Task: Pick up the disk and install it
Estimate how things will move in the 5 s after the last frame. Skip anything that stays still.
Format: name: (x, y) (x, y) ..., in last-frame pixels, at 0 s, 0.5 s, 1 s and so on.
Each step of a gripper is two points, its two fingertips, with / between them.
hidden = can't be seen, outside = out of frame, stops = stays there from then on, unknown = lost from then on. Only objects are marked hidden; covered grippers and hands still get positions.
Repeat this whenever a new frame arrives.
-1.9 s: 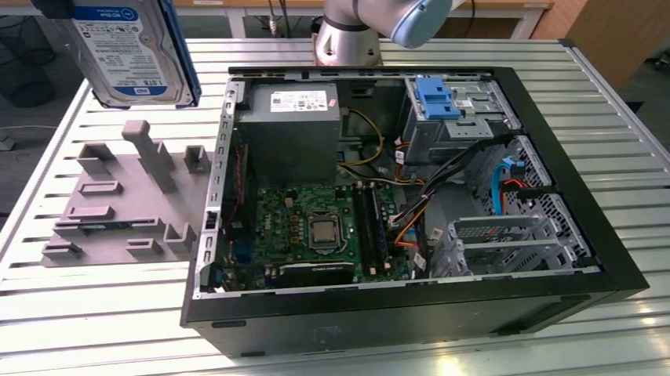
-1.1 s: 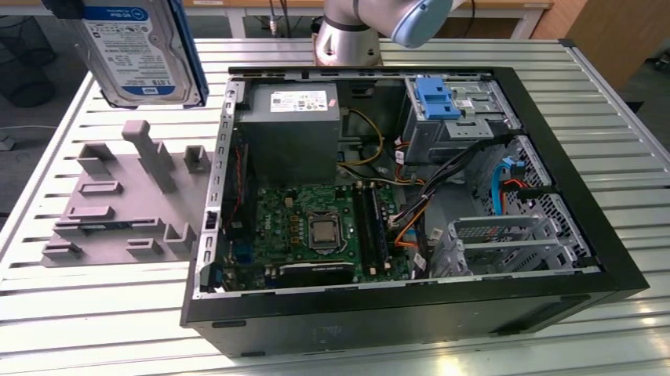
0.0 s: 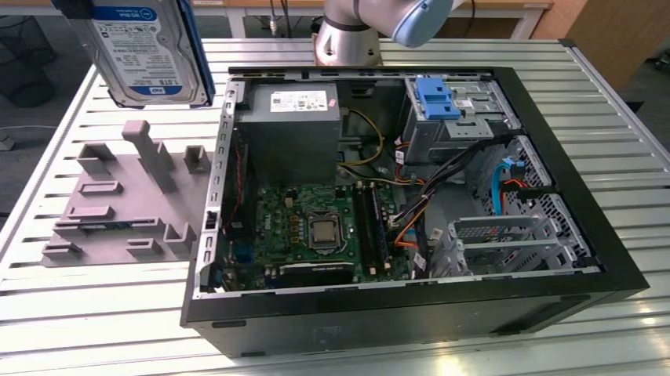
hard disk in blue caddy: (143, 44) (148, 44) (150, 44) (152, 44) (154, 44) (156, 44) (158, 44) (160, 44) stops
gripper: (99, 2)/(89, 17) (102, 2)/(93, 17) (105, 2)/(96, 17) (108, 2)/(98, 17) (110, 2)/(101, 17) (113, 2)/(103, 17) (115, 2)/(105, 17) (116, 2)/(107, 17) (118, 2)/(109, 17) stops

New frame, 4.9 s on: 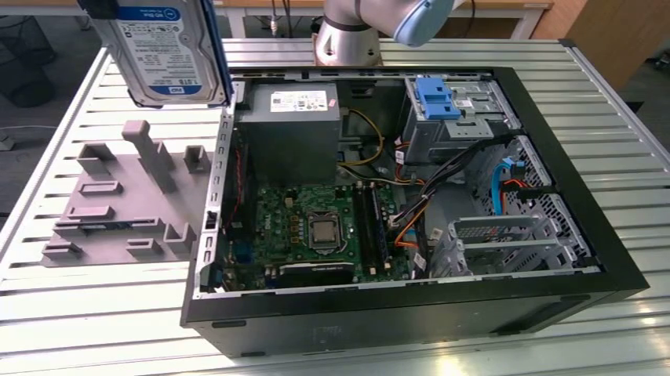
hard disk in blue caddy: (164, 44) (166, 44) (167, 44) (168, 44) (172, 44) (176, 45) (180, 47) (191, 48) (199, 48) (204, 48) (209, 48)
gripper: (121, 2)/(113, 17) (123, 2)/(114, 17) (124, 2)/(115, 17) (124, 2)/(116, 17) (127, 2)/(118, 17) (134, 2)/(126, 17) (137, 6)/(129, 21) (144, 7)/(136, 22) (156, 7)/(149, 22) (167, 7)/(160, 22) (170, 7)/(164, 22)

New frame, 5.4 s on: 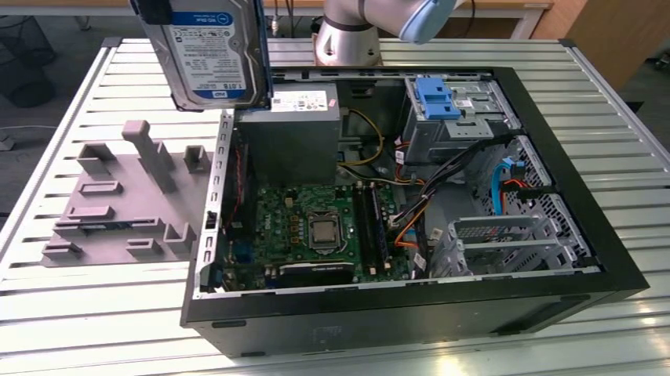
hard disk in blue caddy: (214, 48) (217, 48) (221, 48) (227, 48) (232, 48) (235, 48) (237, 48) (238, 48) stops
gripper: (171, 7)/(164, 22) (174, 7)/(168, 22) (178, 7)/(172, 22) (184, 7)/(178, 22) (189, 7)/(184, 22) (193, 7)/(188, 22) (196, 7)/(191, 22) (197, 7)/(192, 22) stops

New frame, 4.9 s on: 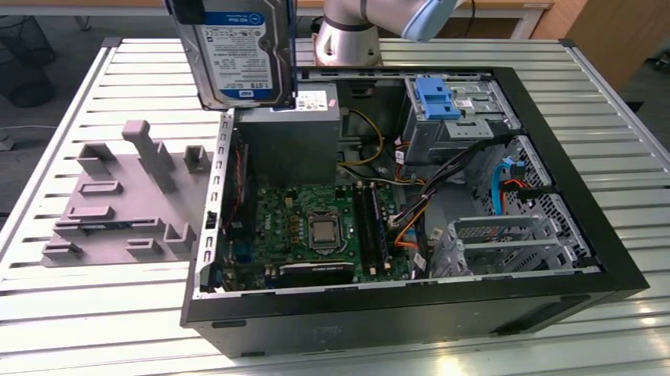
hard disk in blue caddy: (243, 48) (244, 48) (245, 48) (246, 48) (247, 48) (249, 48) (250, 48) (253, 48) (261, 48) (267, 50) (270, 54)
gripper: (202, 7)/(197, 22) (203, 7)/(198, 22) (204, 7)/(200, 22) (205, 7)/(201, 22) (207, 7)/(202, 22) (208, 7)/(204, 22) (210, 7)/(205, 22) (211, 7)/(207, 22) (218, 7)/(214, 22) (227, 8)/(223, 23) (228, 12)/(224, 27)

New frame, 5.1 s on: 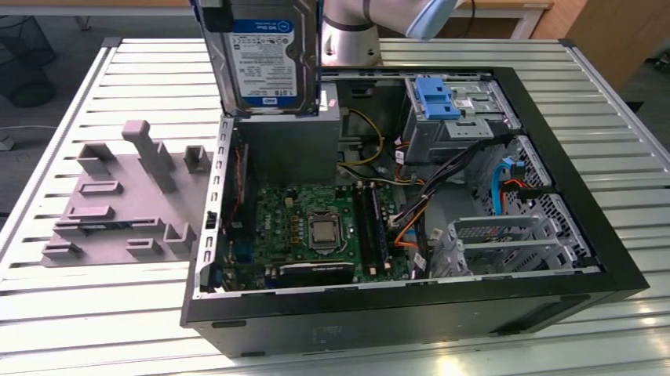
hard disk in blue caddy: (270, 54) (276, 56) (282, 57) (287, 58) (295, 60) (314, 60) (329, 60) (341, 60) (345, 61) (348, 62) (352, 63)
gripper: (228, 13)/(225, 29) (230, 17)/(227, 32) (235, 18)/(231, 34) (241, 19)/(237, 34) (252, 19)/(250, 35) (271, 19)/(269, 34) (290, 19)/(290, 34) (300, 19)/(301, 34) (301, 19)/(301, 34) (301, 22)/(301, 38) (310, 23)/(310, 38)

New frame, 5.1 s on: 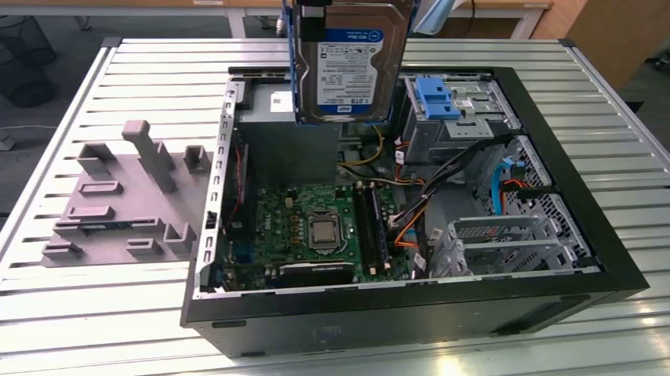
hard disk in blue caddy: (353, 64) (353, 64) (353, 64) (354, 65) (354, 68) (355, 74) (357, 81) (360, 88) (364, 96) (368, 103) (371, 111)
gripper: (312, 23)/(313, 39) (314, 23)/(315, 38) (314, 23)/(315, 38) (314, 23)/(315, 39) (314, 26)/(315, 42) (315, 32)/(316, 49) (315, 39)/(316, 57) (316, 46)/(317, 65) (323, 50)/(324, 69) (327, 54)/(328, 74) (328, 68)/(330, 88)

